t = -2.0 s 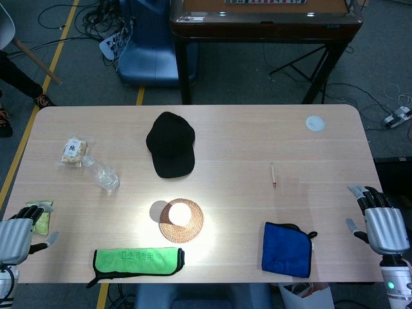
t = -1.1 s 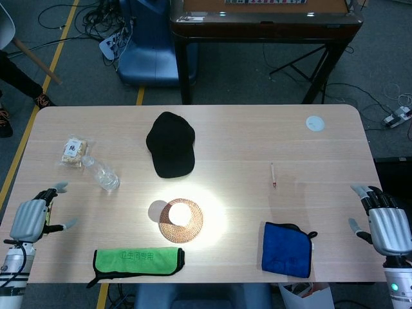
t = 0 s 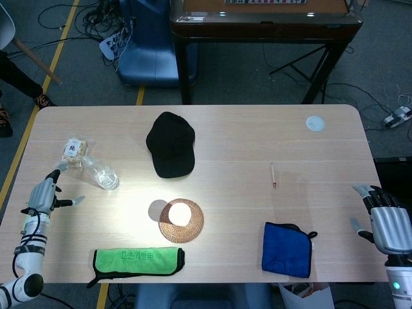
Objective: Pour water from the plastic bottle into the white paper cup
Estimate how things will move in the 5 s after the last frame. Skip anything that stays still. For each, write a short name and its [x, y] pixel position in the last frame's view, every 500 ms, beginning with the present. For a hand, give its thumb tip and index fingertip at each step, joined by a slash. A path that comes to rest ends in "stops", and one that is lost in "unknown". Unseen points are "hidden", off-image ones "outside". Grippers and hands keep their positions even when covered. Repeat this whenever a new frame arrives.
clear plastic bottle: [103, 174] [103, 174] [103, 174] [107, 174] [109, 173] [110, 174] [110, 176] [112, 175] [115, 179] [128, 195] [137, 200]
left robot hand: [84, 196]/[68, 162] [97, 189]/[80, 157] [112, 187]/[95, 154] [118, 184]/[100, 153] [122, 182]/[103, 154] [123, 180]/[106, 158] [124, 177]/[111, 167] [127, 176]/[114, 166] [131, 187]/[119, 168] [138, 204]/[134, 184] [142, 210]/[147, 191]
right robot hand: [351, 218]/[353, 186] [353, 218]/[354, 185] [355, 218]/[356, 185] [355, 218]/[357, 185] [356, 218]/[358, 185] [357, 218]/[359, 185] [357, 218]/[359, 185] [357, 218]/[359, 185] [356, 218]/[358, 187] [357, 218]/[359, 186] [362, 217]/[365, 185]

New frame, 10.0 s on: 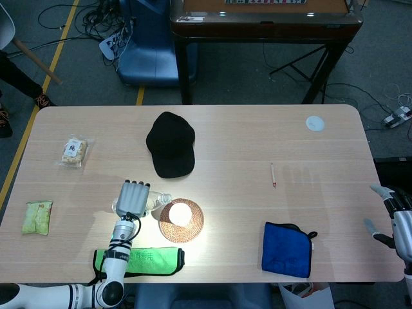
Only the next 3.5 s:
clear plastic bottle: [141, 202] [134, 189] [118, 185] [114, 190] [116, 193] stops
left robot hand: [148, 212]/[149, 190] [148, 198]/[138, 177] [134, 189]/[118, 171] [128, 192]/[112, 175] [128, 196]/[112, 175] [127, 200]/[110, 168] [115, 207]/[100, 171] [86, 217]/[75, 180]
right robot hand: [365, 219]/[370, 186] [364, 219]/[368, 186] [362, 220]/[366, 187] [361, 220]/[364, 187] [360, 220]/[362, 187] stops

